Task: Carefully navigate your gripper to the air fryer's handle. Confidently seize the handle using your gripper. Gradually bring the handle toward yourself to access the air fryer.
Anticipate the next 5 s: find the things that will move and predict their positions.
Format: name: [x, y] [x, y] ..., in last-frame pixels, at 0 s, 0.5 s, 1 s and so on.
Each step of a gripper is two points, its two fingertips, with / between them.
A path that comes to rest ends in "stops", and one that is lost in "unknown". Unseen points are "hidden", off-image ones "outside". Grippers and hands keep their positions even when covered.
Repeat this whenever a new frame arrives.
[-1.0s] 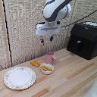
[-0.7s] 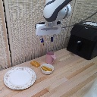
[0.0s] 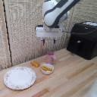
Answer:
gripper: [54, 43]/[45, 43] [57, 44]/[49, 44] [61, 45]/[54, 44] [65, 43]/[59, 41] [70, 40]/[64, 39] [74, 42]/[68, 40] [78, 44]/[72, 41] [82, 44]/[76, 42] [82, 46]/[76, 43] [81, 47]/[77, 45] [80, 47]/[77, 46]

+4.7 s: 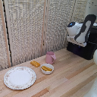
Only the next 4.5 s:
black air fryer drawer: [80, 47] [79, 47] [79, 47] [79, 47] [78, 48] [77, 48] [76, 49] [76, 50] [75, 51] [75, 51]
gripper: [80, 47]/[77, 46] [80, 47]/[77, 47] [78, 48]/[75, 47] [77, 48]/[74, 47] [76, 49]/[73, 48] [74, 50]/[72, 49] [73, 51]/[70, 50] [71, 52]/[68, 51] [70, 53]/[67, 52] [69, 54]/[66, 53]

